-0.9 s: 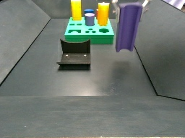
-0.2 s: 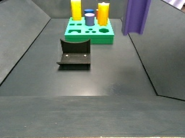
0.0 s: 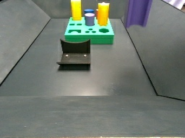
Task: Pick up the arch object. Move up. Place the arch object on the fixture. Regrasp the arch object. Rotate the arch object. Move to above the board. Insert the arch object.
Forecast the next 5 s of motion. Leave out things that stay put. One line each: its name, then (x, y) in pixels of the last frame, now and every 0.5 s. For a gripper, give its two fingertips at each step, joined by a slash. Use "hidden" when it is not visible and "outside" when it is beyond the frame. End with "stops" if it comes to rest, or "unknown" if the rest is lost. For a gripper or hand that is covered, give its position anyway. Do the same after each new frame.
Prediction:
purple arch block: (138, 12) (125, 5) hidden hidden hidden hidden hidden hidden (79, 5) (73, 10) (72, 12)
gripper: outside outside outside outside outside outside outside outside outside outside (62, 3)/(71, 4)

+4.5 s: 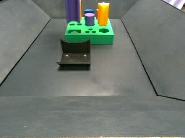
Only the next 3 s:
purple arch block: (73, 10) (72, 12) (72, 13) (71, 15) (73, 15) (73, 17) (74, 20)
gripper: outside (62, 3)/(71, 4) (66, 4)/(75, 5) (66, 7)/(75, 8) (68, 8)/(77, 8) (68, 11)/(77, 12) (70, 20)/(78, 20)

